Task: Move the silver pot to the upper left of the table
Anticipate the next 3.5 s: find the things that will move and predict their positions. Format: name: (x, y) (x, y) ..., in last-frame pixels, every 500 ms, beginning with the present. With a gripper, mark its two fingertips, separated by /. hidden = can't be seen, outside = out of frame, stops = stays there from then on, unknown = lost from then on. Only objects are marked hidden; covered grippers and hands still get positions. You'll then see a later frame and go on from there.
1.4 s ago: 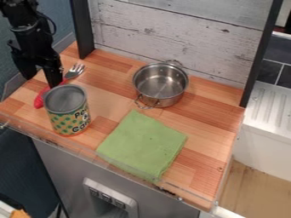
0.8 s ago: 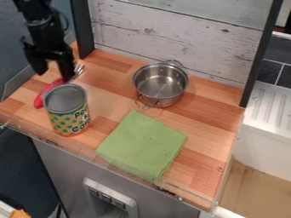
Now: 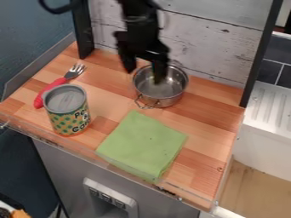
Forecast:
silver pot: (161, 85) (161, 85) (161, 85) (157, 88) (132, 82) (101, 74) (95, 71) (99, 73)
black robot gripper: (130, 72)/(158, 83) (155, 88)/(180, 99) (166, 100)/(186, 116) (170, 100)/(177, 107) (146, 92)/(151, 97) (115, 83)/(120, 87) (110, 81)/(115, 86) (112, 82)/(123, 89)

